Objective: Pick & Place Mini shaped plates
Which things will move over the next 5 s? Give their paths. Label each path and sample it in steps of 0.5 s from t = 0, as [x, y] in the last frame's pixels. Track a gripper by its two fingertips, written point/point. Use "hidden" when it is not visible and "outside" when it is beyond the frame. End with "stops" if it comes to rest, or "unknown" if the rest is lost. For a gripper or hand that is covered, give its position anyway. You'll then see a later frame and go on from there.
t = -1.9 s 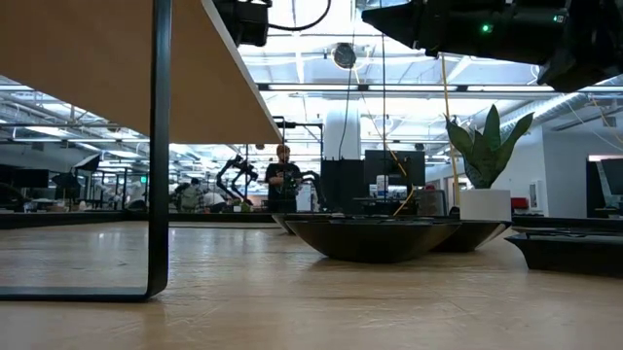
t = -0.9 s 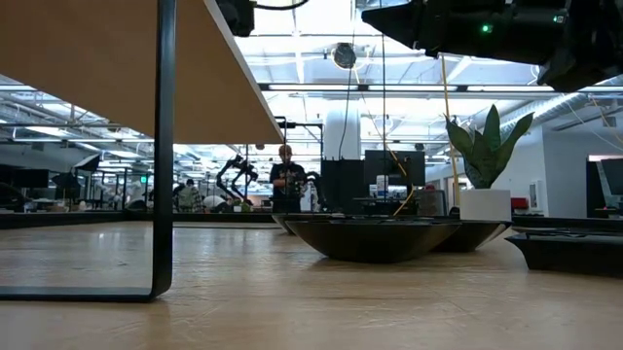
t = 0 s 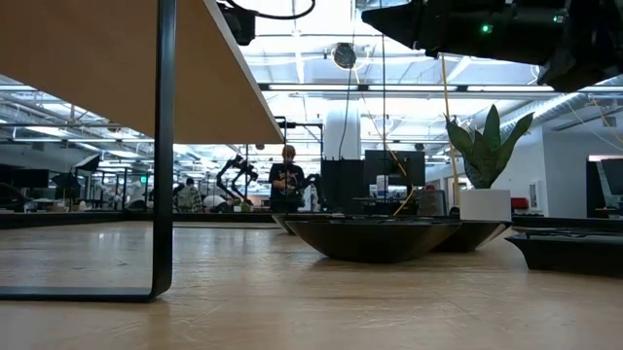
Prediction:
small black plate: hidden hidden hidden [269, 87] [268, 87] [268, 87] [264, 93] [263, 103] [264, 105] [256, 101] hidden
robot's left gripper: [231, 112]/[236, 109] [233, 106]/[239, 102] [231, 112]/[236, 108] [233, 96]/[238, 91] outside outside outside stops
robot's right gripper: [366, 15]/[374, 20] [366, 15]/[374, 20] [366, 15]/[374, 20] [366, 16]/[373, 21] [350, 23]/[331, 35] [310, 61]/[299, 72] [279, 78]/[276, 86] [278, 88]/[280, 95] [290, 103]/[296, 111] [282, 85]/[287, 95] [293, 71]/[291, 85]

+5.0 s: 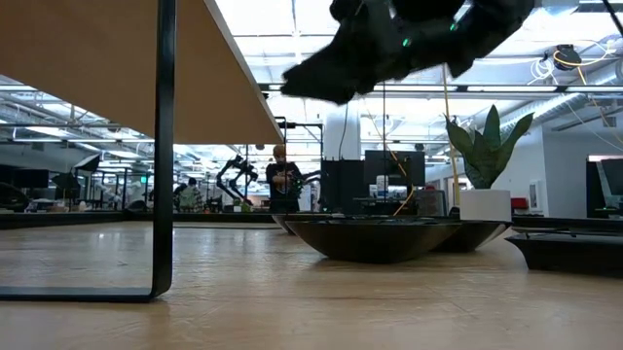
black rectangular plate: [565, 238] [565, 238] [565, 238] [565, 238] [560, 232] [507, 170] [390, 37] [367, 3] [360, 10] [358, 9] [355, 8]
robot's left gripper: [241, 2]/outside [232, 27]/[232, 17] [210, 45]/[207, 31] [209, 42]/[207, 27] [209, 42]/[207, 27] [210, 41]/[207, 27] [241, 10]/outside outside [331, 20]/[340, 10] [335, 19]/[342, 8] [334, 15]/[341, 4]
robot's right gripper: [293, 71]/[291, 85] [412, 67]/[399, 83] [534, 187]/[513, 189] [555, 217]/[535, 218] [545, 217]/[544, 217] [511, 142]/[511, 143] [408, 28]/[408, 28] outside [379, 5]/[379, 5] [377, 5]/[377, 5] outside

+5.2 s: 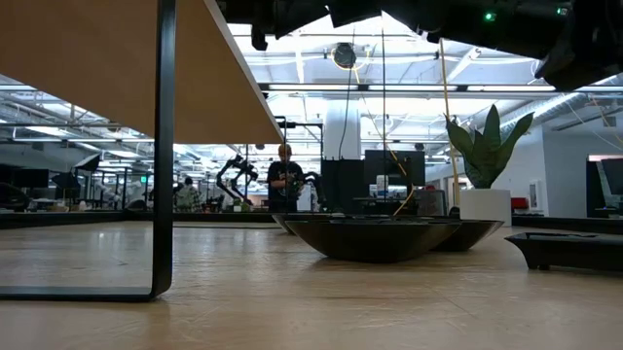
black rectangular plate: [354, 8] [352, 12] [292, 4] [245, 36] [242, 51] [239, 67] hidden hidden hidden hidden hidden
robot's left gripper: [334, 14]/[341, 2] [337, 10]/[337, 9] [288, 4]/[288, 4] [249, 50]/[249, 49] [251, 88]/[251, 88] [243, 88]/[243, 86] [243, 47]/[243, 47] [241, 98]/[241, 98] [244, 100]/[244, 99] [236, 101]/[236, 93] [235, 16]/outside
robot's right gripper: outside outside/[374, 0] [376, 12]/[386, 18] [380, 33]/[388, 40] [380, 37]/[387, 43] [380, 38]/[387, 44] [380, 39]/[387, 44] [380, 40]/[387, 45] [380, 40]/[387, 45] [380, 40]/[387, 45] [383, 49]/[388, 53]

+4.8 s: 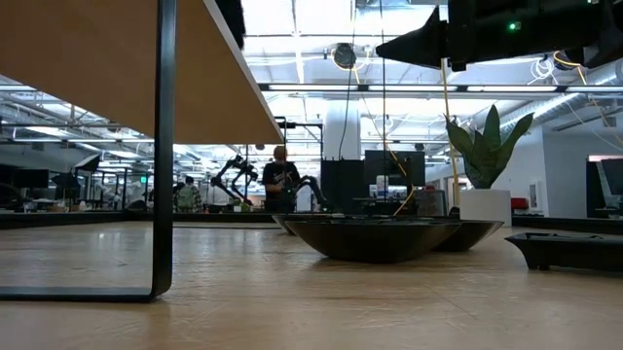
black rectangular plate: hidden hidden hidden hidden hidden hidden hidden hidden hidden [294, 1] [249, 3]
robot's left gripper: [248, 56]/[249, 42] outside [207, 3]/outside [207, 3]/outside [206, 4]/outside [208, 7]/outside [238, 12]/outside outside outside outside [254, 8]/[254, 8]
robot's right gripper: [381, 47]/[387, 51] [407, 52]/[404, 60] outside/[604, 168] outside outside [596, 74]/[596, 74] outside outside outside outside [340, 7]/[356, 4]

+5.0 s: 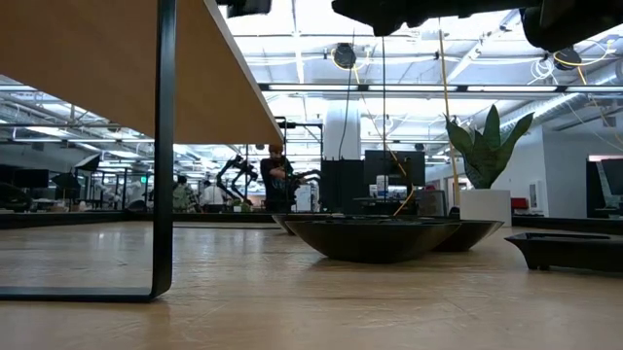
black rectangular plate: [249, 3] [251, 44] hidden hidden hidden hidden hidden hidden hidden hidden hidden
black rectangular plate: [572, 253] [572, 253] [572, 253] [572, 253] [572, 253] [572, 253] [572, 253] [572, 253] [577, 253] [567, 214] [438, 54]
robot's left gripper: [254, 8]/[254, 8] [247, 55]/[247, 55] [232, 83]/[232, 83] [234, 88]/[234, 87] [233, 99]/[233, 93] [237, 51]/[235, 38] [225, 0]/outside [222, 4]/outside [222, 4]/outside [222, 4]/outside [231, 13]/[232, 4]
robot's right gripper: [340, 7]/[356, 4] [343, 12]/[357, 10] [342, 20]/[356, 17] [342, 20]/[356, 17] [342, 22]/[355, 19] [354, 28]/[363, 24] [483, 125]/[471, 144] [550, 198]/[547, 218] [562, 212]/[560, 219] [577, 211]/[577, 211] [424, 30]/[424, 30]

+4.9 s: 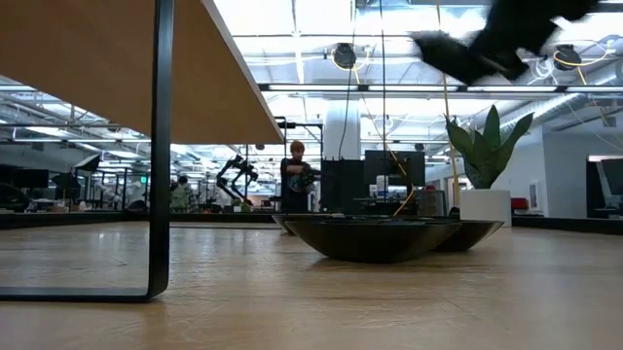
black rectangular plate: [453, 58] [381, 35] [309, 13] [310, 8] [283, 3] [263, 28] [242, 54] hidden hidden hidden hidden
robot's left gripper: [224, 7]/outside [279, 33]/[281, 23] [293, 22]/[297, 11] [299, 23]/[304, 14] [286, 7]/[286, 7] [248, 11]/[248, 11] [235, 81]/[235, 80] [229, 84]/[229, 80] [236, 70]/[236, 56] outside [188, 20]/[186, 0]
robot's right gripper: [459, 42]/[459, 42] [349, 12]/[349, 12] [332, 1]/[332, 1] outside [327, 13]/[327, 13] [324, 28]/[330, 29] [324, 35]/[331, 36] [324, 35]/[331, 36] [324, 37]/[331, 38] [360, 82]/[363, 83] [367, 168]/[370, 169]

